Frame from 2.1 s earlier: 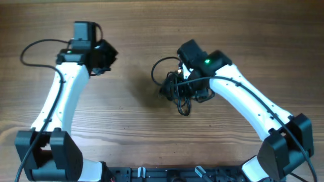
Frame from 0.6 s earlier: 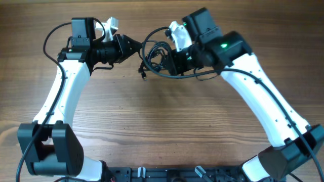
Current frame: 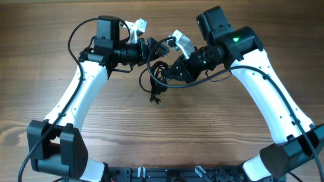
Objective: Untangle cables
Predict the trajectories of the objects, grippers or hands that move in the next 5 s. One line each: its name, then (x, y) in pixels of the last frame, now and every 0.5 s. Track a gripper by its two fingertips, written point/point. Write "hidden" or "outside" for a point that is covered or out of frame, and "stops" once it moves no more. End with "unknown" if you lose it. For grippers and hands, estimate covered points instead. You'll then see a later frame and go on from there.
thick black cable: (158, 79) (160, 85) (169, 86) (185, 79) (186, 76) (182, 68) (176, 55) (179, 59) (174, 64) (168, 70) (167, 78)
long thin black cable: (155, 82) (157, 89) (166, 90) (183, 82) (185, 81) (182, 75) (178, 65) (182, 69) (174, 75) (167, 81) (165, 88)
short thin black cable: (157, 81) (159, 88) (168, 89) (185, 81) (186, 79) (182, 73) (177, 61) (181, 65) (174, 70) (167, 76) (166, 83)
robot's left gripper: (159, 54)/(168, 50) (151, 67)/(161, 69) (161, 78)/(166, 78) (161, 67)/(169, 66) (166, 68)/(176, 68) (173, 75)/(181, 75) (169, 55)/(169, 55) (175, 60)/(175, 60) (175, 59)/(175, 59) (148, 49)/(148, 49) (165, 82)/(182, 77)
robot's right gripper: (168, 75)/(168, 74) (165, 79)/(166, 78) (180, 60)/(181, 60) (184, 62)/(191, 63) (193, 54)/(211, 56) (193, 54)/(211, 56) (186, 52)/(202, 52) (171, 49)/(182, 48) (178, 48)/(179, 48) (208, 70)/(208, 70) (203, 61)/(207, 61)

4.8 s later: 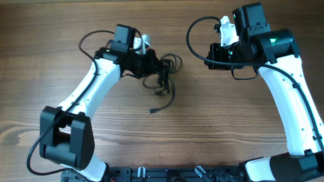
thick black cable: (164, 74) (174, 87) (175, 86) (173, 61) (169, 47) (171, 44) (165, 47) (159, 59) (161, 75) (171, 73) (173, 70)
long thin black cable: (162, 85) (170, 95) (171, 94) (172, 71) (170, 60) (170, 58) (169, 58) (162, 66) (159, 78) (168, 78) (170, 76)
short thin black cable: (163, 79) (173, 92) (173, 91) (173, 67) (170, 54) (171, 52) (169, 54) (163, 65) (163, 79) (173, 78) (173, 75)
robot's left gripper: (164, 68)/(165, 67) (157, 73)/(173, 70) (167, 85)/(175, 85) (176, 58)/(176, 58) (170, 51)/(170, 51) (173, 46)/(173, 45) (153, 14)/(153, 14) (132, 46)/(132, 46) (151, 53)/(151, 53) (157, 52)/(157, 52) (145, 59)/(153, 46)
robot's right gripper: (206, 62)/(206, 62) (199, 58)/(209, 59) (198, 59)/(209, 59) (190, 56)/(197, 56) (170, 51)/(177, 51) (176, 42)/(179, 43) (182, 51)/(184, 51) (189, 71)/(192, 71) (157, 61)/(170, 58) (159, 58)/(160, 57) (195, 59)/(196, 59)

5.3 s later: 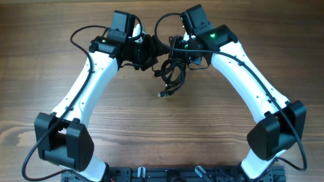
thick black cable: (174, 68) (185, 51) (184, 51) (193, 58) (202, 63) (201, 70) (198, 82) (198, 82) (192, 74) (194, 70) (196, 65)
long thin black cable: (172, 75) (182, 60) (182, 58) (192, 65) (202, 70) (200, 80) (192, 97) (192, 97) (188, 83) (187, 80) (187, 76)
short thin black cable: (173, 73) (183, 58) (183, 57) (192, 63) (201, 68) (200, 76) (193, 92) (193, 92) (191, 79) (191, 75) (191, 72)
robot's left gripper: (158, 60)/(168, 51) (163, 52)/(171, 46) (162, 58)/(173, 52) (154, 54)/(163, 49) (152, 65)/(159, 61) (145, 63)/(154, 57) (165, 66)/(182, 58) (186, 76)/(199, 73) (188, 64)/(188, 64) (186, 57)/(186, 57) (186, 50)/(186, 50)
robot's right gripper: (174, 55)/(175, 55) (185, 37)/(185, 37) (176, 35)/(176, 36) (185, 60)/(185, 60) (216, 59)/(216, 59) (180, 75)/(194, 71) (216, 46)/(236, 54) (223, 46)/(243, 54) (208, 48)/(225, 51) (198, 50)/(213, 56) (199, 61)/(208, 63)

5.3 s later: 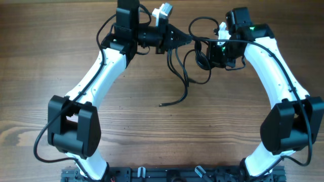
thick black cable: (197, 63) (192, 69) (186, 75) (178, 79) (179, 82) (180, 81) (180, 75) (179, 75) (176, 83) (175, 81) (174, 80)
long thin black cable: (186, 73) (179, 81) (171, 88) (164, 91) (162, 95) (163, 95) (165, 89) (166, 88) (165, 95) stops
short thin black cable: (191, 69) (184, 77) (177, 84) (172, 89) (171, 93) (171, 92) (171, 87) (171, 85) (170, 92) stops
robot's left gripper: (190, 40)/(190, 40) (161, 48)/(161, 48) (145, 71)/(145, 71) (148, 54)/(159, 52) (176, 73)/(190, 81) (189, 82)/(189, 82) (189, 80)/(189, 80) (163, 57)/(163, 57) (181, 77)/(184, 78) (184, 79)/(187, 80) (177, 76)/(180, 78)
robot's right gripper: (205, 63)/(207, 63) (210, 63)/(212, 64) (208, 67)/(210, 68) (199, 71)/(201, 72) (197, 75)/(198, 75) (195, 74)/(196, 74) (200, 67)/(203, 68) (205, 66)/(206, 66) (196, 67)/(196, 67) (188, 63)/(188, 63) (182, 64)/(182, 64)

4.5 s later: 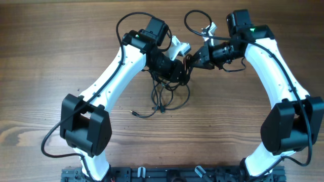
thick black cable: (175, 81) (174, 80) (173, 80) (173, 79) (173, 79) (173, 78) (172, 74) (166, 50) (171, 37) (143, 59) (145, 69)
long thin black cable: (164, 95) (165, 95) (166, 94) (167, 94) (167, 94) (167, 94) (166, 92) (164, 84) (178, 83) (181, 85) (181, 85)
short thin black cable: (170, 92) (170, 91) (171, 90) (171, 89) (171, 89) (171, 89) (171, 87) (168, 79) (183, 80) (187, 82) (187, 82)
robot's left gripper: (184, 79)/(187, 80) (177, 76)/(180, 78) (154, 60)/(157, 61) (174, 62)/(181, 63) (174, 61)/(178, 61) (170, 61)/(173, 61) (176, 57)/(176, 57) outside outside (101, 42)/(101, 41) (117, 55)/(117, 55)
robot's right gripper: (188, 63)/(188, 63) (182, 64)/(182, 64) (164, 63)/(176, 66) (211, 45)/(224, 52) (209, 47)/(224, 54) (207, 47)/(223, 54) (190, 51)/(207, 56) (181, 45)/(196, 50) (187, 46)/(200, 50) (161, 63)/(178, 60) (149, 60)/(161, 59)

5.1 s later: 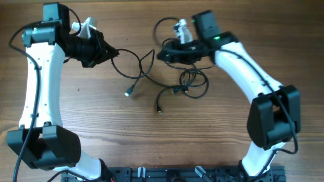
thick black cable: (147, 70) (148, 69) (152, 60) (160, 46) (204, 39) (298, 36) (308, 38) (295, 41) (282, 44) stops
long thin black cable: (181, 85) (181, 85) (176, 84) (168, 81) (170, 81) (171, 81) (171, 81) (171, 81) (171, 81) (172, 67) (173, 54)
short thin black cable: (187, 82) (187, 82) (181, 77) (170, 69) (177, 80) (180, 83) (180, 83) (180, 83) (180, 83) (175, 69) (170, 55)
robot's left gripper: (118, 53)/(118, 53) (127, 54)/(127, 54) (117, 47)/(135, 42) (110, 42)/(130, 31) (112, 46)/(131, 34) (112, 48)/(131, 35) (112, 49)/(131, 36) (150, 64)/(167, 59) (157, 84)/(168, 74) (169, 89)/(170, 88) (149, 47)/(149, 47)
robot's right gripper: (160, 57)/(171, 59) (149, 57)/(158, 65) (166, 64)/(166, 64) outside outside outside (306, 19)/(317, 34) outside outside/(277, 15) (255, 1)/(278, 16) (235, 5)/(257, 11)

